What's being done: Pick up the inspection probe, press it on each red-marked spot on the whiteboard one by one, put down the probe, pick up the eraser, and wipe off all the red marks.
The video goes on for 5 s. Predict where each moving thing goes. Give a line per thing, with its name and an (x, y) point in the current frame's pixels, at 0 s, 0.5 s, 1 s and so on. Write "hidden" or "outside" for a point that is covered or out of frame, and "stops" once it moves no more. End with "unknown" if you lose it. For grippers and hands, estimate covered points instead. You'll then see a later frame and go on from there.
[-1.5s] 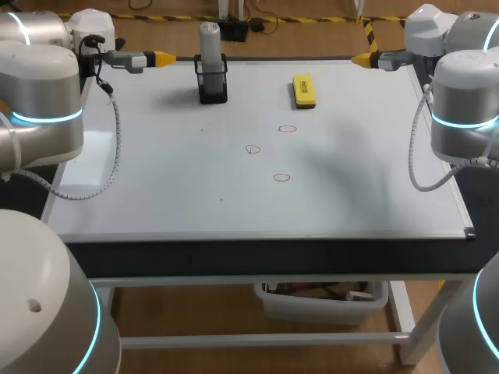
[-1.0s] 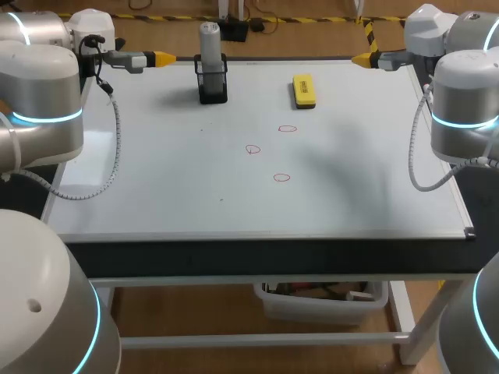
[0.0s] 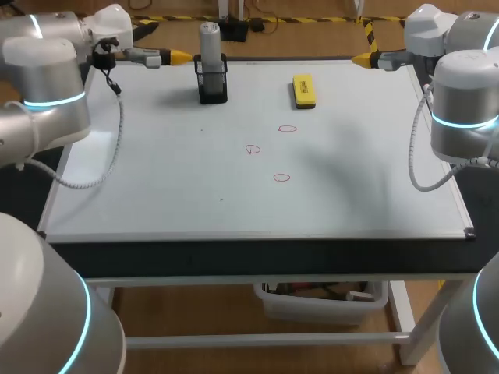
silver inspection probe: (211, 61) (211, 61) (211, 61) (211, 61) (211, 58) (210, 55) (208, 42) (205, 21) (182, 12) (148, 30) (132, 46)
robot's left gripper: (173, 39) (189, 41) (210, 38) (217, 38) (217, 39) (214, 40) (214, 24) outside outside (150, 12) (133, 32)

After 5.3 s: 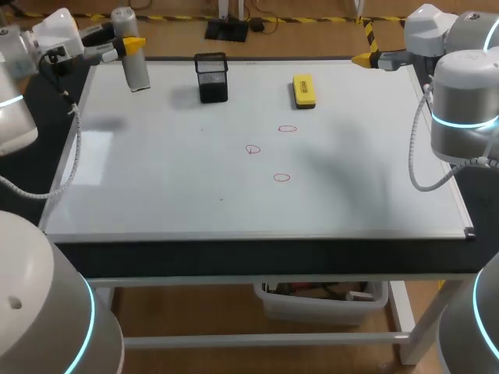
yellow whiteboard eraser: (304, 91) (304, 91) (304, 91) (304, 91) (304, 91) (304, 91) (304, 91) (304, 91) (304, 91) (306, 91) (317, 88)
robot's right gripper: (378, 42) (375, 42) (356, 38) (342, 41) (341, 39) (331, 49) (316, 67) (310, 83) (305, 88) stops

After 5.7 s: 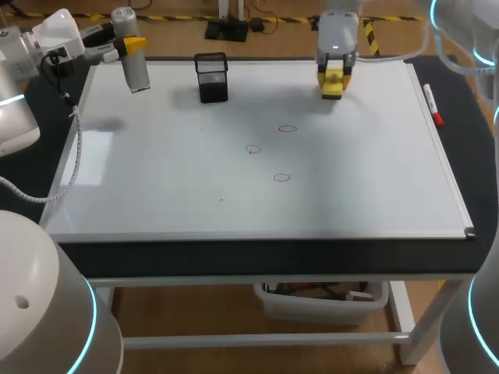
silver inspection probe: (131, 49) (131, 49) (131, 49) (131, 49) (131, 49) (131, 49) (131, 49) (131, 49) (131, 49) (142, 51) (183, 71)
yellow whiteboard eraser: (333, 83) (353, 101) (366, 116) (366, 118) (366, 117) (370, 119) (376, 121) (381, 120) stops
robot's left gripper: (133, 31) (133, 31) (133, 31) (133, 31) (133, 31) (133, 31) (133, 31) (133, 31) (133, 31) (145, 34) (188, 54)
robot's right gripper: (334, 84) (361, 96) (367, 117) (369, 119) (368, 118) (369, 115) (378, 119) (384, 119) stops

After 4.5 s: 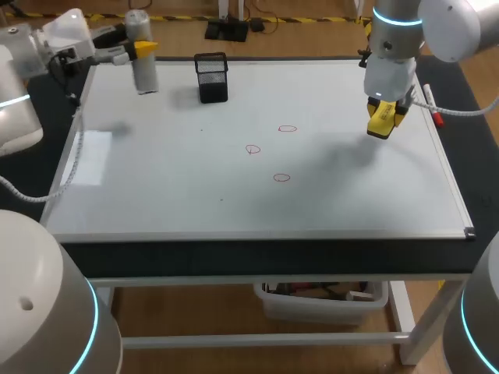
silver inspection probe: (142, 51) (183, 71) (216, 93) (237, 105) (246, 112) (251, 116) (252, 116) (251, 116) (248, 109) (201, 89) (160, 74)
robot's left gripper: (145, 34) (188, 54) (222, 77) (243, 89) (253, 96) (259, 101) (259, 101) (258, 101) (255, 93) (213, 67) (159, 57)

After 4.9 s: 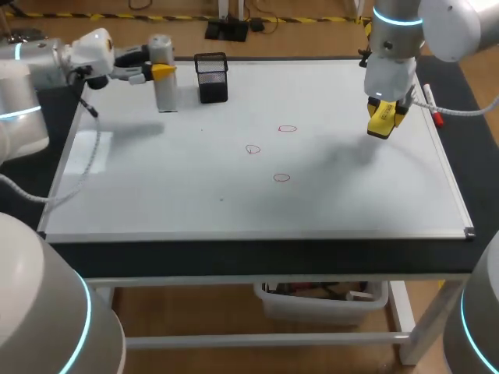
silver inspection probe: (164, 73) (144, 76) (136, 78) stops
yellow whiteboard eraser: (384, 119) (383, 119) (360, 119) (318, 123) (274, 128) (252, 137) (242, 145) (244, 148) (252, 148) (258, 145) (261, 139)
robot's left gripper: (167, 57) (139, 59) stops
robot's right gripper: (386, 119) (386, 119) (366, 118) (319, 119) (274, 127) (247, 138) (244, 145) (245, 148) (253, 148) (265, 149) (265, 142)

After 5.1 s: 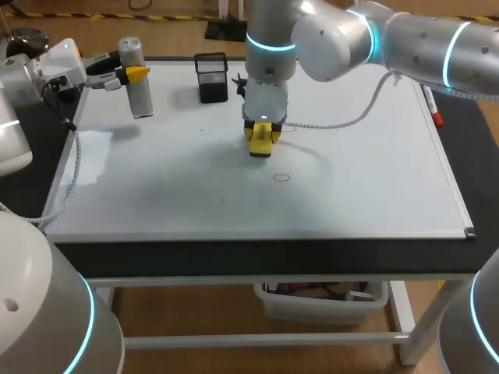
yellow whiteboard eraser: (262, 138) (249, 136) (246, 141) (255, 141) (265, 141) (290, 133) (325, 128) (349, 129) (369, 131) (389, 133) (393, 133)
robot's right gripper: (262, 137) (250, 136) (246, 141) (257, 144) (266, 143) (288, 132) (327, 127) (364, 128) (389, 133) (395, 134) (395, 134)

